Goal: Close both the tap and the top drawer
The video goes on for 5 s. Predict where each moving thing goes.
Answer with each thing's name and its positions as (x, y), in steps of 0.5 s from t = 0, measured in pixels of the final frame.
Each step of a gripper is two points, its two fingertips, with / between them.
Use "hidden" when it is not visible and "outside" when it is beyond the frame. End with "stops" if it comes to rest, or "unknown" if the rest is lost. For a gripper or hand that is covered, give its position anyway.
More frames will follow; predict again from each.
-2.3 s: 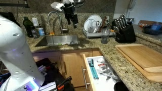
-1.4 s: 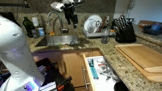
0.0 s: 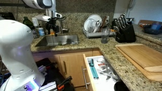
gripper: (56, 37)/(49, 35) (53, 35)/(47, 33) (49, 30)/(43, 28) (61, 29)/(56, 27) (61, 28)/(57, 25) (65, 26)/(60, 23) (64, 24)/(59, 22) (67, 26)/(62, 23) (61, 32)/(56, 30) (63, 33)/(58, 31) (67, 26)/(63, 24)

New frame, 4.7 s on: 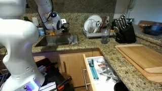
gripper: (66, 31)/(62, 29) (67, 27)/(63, 24) (72, 21)/(68, 18) (73, 21)/(69, 18) (76, 21)/(72, 19) (75, 27)/(71, 25) (74, 30)/(71, 27) (73, 33)/(70, 30) (71, 32)/(67, 29) (69, 32)/(66, 29) (64, 30)/(62, 26)

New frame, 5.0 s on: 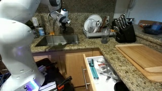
gripper: (64, 30)/(62, 26) (68, 29)/(66, 25) (75, 27)/(72, 25) (70, 31)/(68, 28) (71, 31)/(69, 28) (71, 31)/(68, 28) (69, 29)/(67, 25) (72, 26)/(69, 23) (80, 18)/(76, 16) (82, 19)/(79, 17) (95, 16)/(91, 17)

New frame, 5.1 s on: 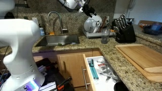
gripper: (96, 15)/(92, 17) (86, 10)/(83, 14) (89, 1)/(87, 8) (92, 8)/(89, 13) (101, 25)/(98, 31) (95, 31)/(94, 37) (99, 47)/(94, 53) (99, 61)/(91, 66) (93, 66)/(83, 71) (86, 69)/(77, 72) (68, 77)/(65, 75)

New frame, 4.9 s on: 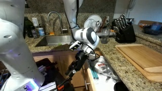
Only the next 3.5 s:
wooden drawer with metal handle: (100, 75) (100, 75) (100, 75) (103, 75) (110, 74) (119, 73) (123, 73) (124, 73)
gripper: (70, 76)/(66, 74) (68, 74)/(69, 70) (77, 73)/(77, 69) (80, 69)/(81, 64) (90, 66)/(89, 60) (103, 64)/(101, 58) (104, 64)/(103, 57) unknown

